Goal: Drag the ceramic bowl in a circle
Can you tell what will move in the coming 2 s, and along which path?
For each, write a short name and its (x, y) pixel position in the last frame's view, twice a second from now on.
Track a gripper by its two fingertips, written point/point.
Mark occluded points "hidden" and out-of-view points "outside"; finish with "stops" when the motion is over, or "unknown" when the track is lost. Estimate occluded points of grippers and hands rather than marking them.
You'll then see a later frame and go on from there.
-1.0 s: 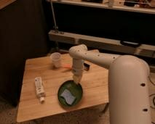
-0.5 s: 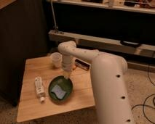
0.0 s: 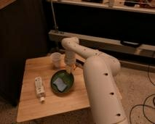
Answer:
green ceramic bowl: (62, 82) (68, 81) (75, 82) (79, 92) (67, 95)
blue-grey sponge: (60, 85) (66, 84) (73, 84) (77, 94) (65, 97)
robot's right gripper: (71, 73)/(69, 74) (77, 73)/(76, 74) (87, 74)/(85, 76) (86, 83)/(84, 85) (73, 86)/(71, 87)

